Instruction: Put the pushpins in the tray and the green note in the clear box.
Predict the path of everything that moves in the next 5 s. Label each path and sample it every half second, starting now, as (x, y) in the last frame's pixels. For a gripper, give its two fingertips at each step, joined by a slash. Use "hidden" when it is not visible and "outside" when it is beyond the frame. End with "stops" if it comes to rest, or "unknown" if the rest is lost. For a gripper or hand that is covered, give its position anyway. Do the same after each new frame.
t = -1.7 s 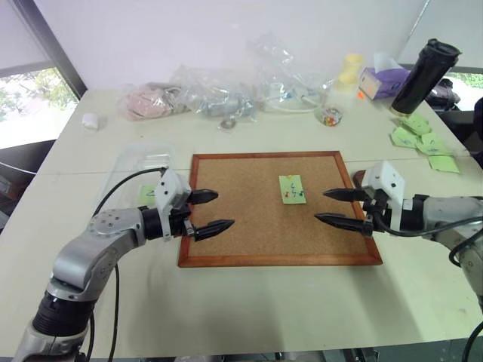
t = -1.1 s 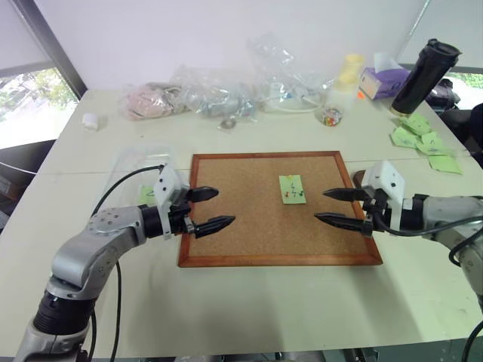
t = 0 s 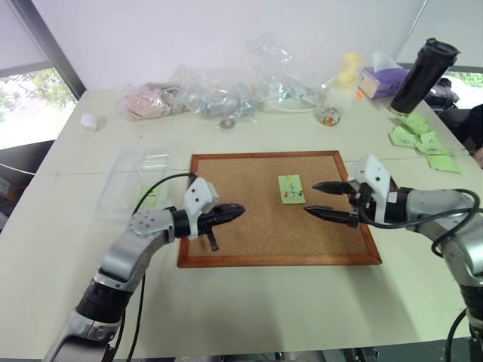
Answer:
yellow pushpin: (290, 178) (290, 178) (290, 177) (292, 172) (294, 166) (307, 165) (351, 175) (374, 181) (368, 181) hidden (368, 181)
right gripper: (312, 186)/(303, 208) (304, 176)/(293, 193) (299, 168)/(287, 180) (298, 165)/(289, 174) (296, 163)/(292, 168) (307, 164)/(305, 166) (352, 173)/(350, 175) (384, 178)/(373, 184) (365, 175)/(344, 188) (318, 177)/(301, 194) (307, 187)/(294, 200)

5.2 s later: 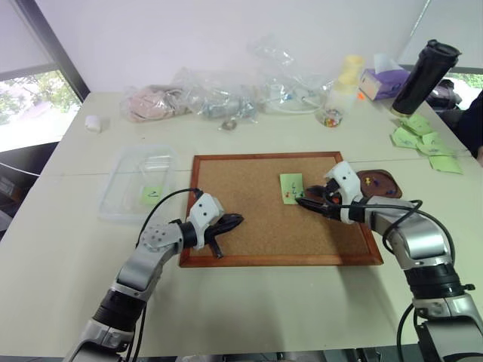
green pushpin: (302, 194) (301, 194) (371, 148) (385, 183) (376, 187) (368, 187) (366, 187) (366, 187) (366, 187) (366, 187) hidden
green paper note: (294, 189) (294, 189) (294, 189) (294, 189) (294, 189) (294, 189) (294, 189) (294, 189) (292, 190) (285, 185) (278, 184)
left gripper: (242, 216)/(244, 219) (242, 216)/(244, 219) (243, 217)/(244, 219) (243, 217)/(244, 219) (242, 217)/(244, 219) (242, 217)/(244, 219) (242, 217)/(244, 219) (242, 217)/(243, 219) (241, 217)/(242, 219) (241, 218)/(243, 220) (247, 202)/(253, 205)
right gripper: (306, 189)/(295, 199) (300, 192)/(299, 194) (371, 146)/(369, 148) (386, 180)/(383, 183) (377, 185)/(375, 187) (379, 184)/(366, 187) (315, 177)/(301, 186) (291, 189)/(278, 200) (287, 194)/(283, 198) (283, 190)/(280, 192) (277, 190)/(275, 193)

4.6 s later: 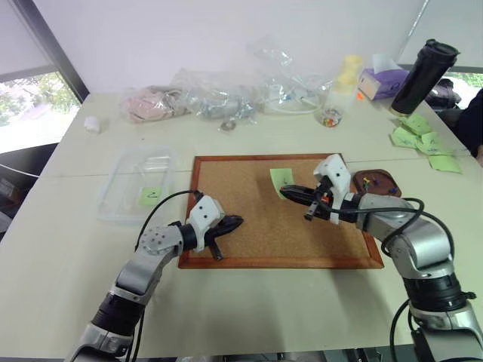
red pushpin: (281, 191) (276, 193) (271, 195) (270, 195) (313, 152) (379, 178) (372, 179) hidden (371, 179) hidden (371, 179)
green paper note: (284, 183) (277, 185) (270, 186) (269, 185) (250, 188) (249, 187) (249, 188) (238, 168) (142, 149) (131, 194) (133, 198)
left gripper: (241, 218)/(243, 220) (248, 198)/(255, 201) (254, 178)/(268, 182) (263, 176)/(265, 178) (243, 179)/(244, 180) (242, 178)/(244, 179) (241, 178)/(243, 179) (229, 157)/(230, 159) (132, 141)/(134, 143) (115, 165)/(135, 168) (131, 164)/(158, 173)
right gripper: (281, 189)/(279, 191) (276, 191)/(274, 193) (271, 193)/(269, 196) (269, 193)/(268, 196) (313, 149)/(312, 152) (380, 176)/(378, 178) (388, 180)/(368, 187) (336, 166)/(324, 179) (286, 182)/(279, 201) (280, 186)/(274, 206) (294, 186)/(288, 206)

